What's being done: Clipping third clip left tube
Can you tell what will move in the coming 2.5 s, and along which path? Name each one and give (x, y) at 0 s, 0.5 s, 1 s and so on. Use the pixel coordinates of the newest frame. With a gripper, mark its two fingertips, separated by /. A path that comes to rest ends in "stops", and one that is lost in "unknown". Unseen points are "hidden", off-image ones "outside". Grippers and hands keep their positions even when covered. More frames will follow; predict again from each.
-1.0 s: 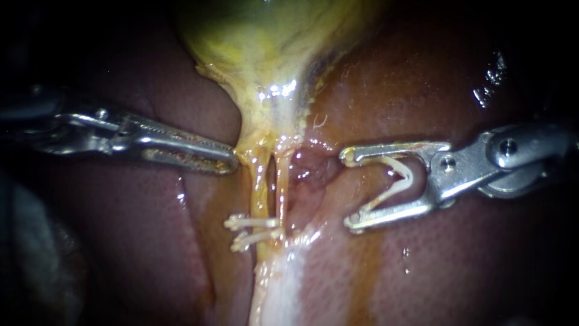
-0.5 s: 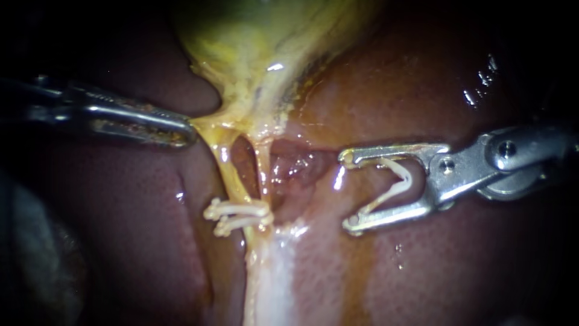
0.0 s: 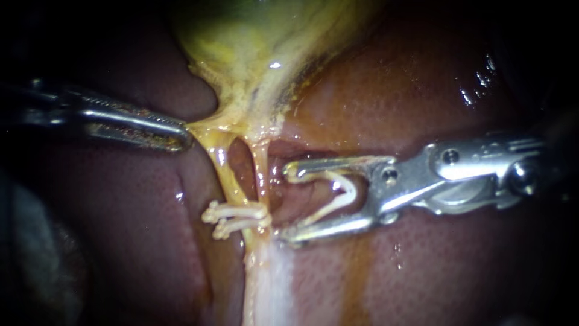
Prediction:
white surgical clip: (321, 201) (270, 197) (255, 198) (206, 199) (206, 163) (210, 159)
right gripper: (285, 171)/(275, 238) (247, 170)/(226, 228) (234, 176)/(212, 229) (175, 180)/(166, 225) (172, 144)/(159, 184) (171, 157)/(168, 168)

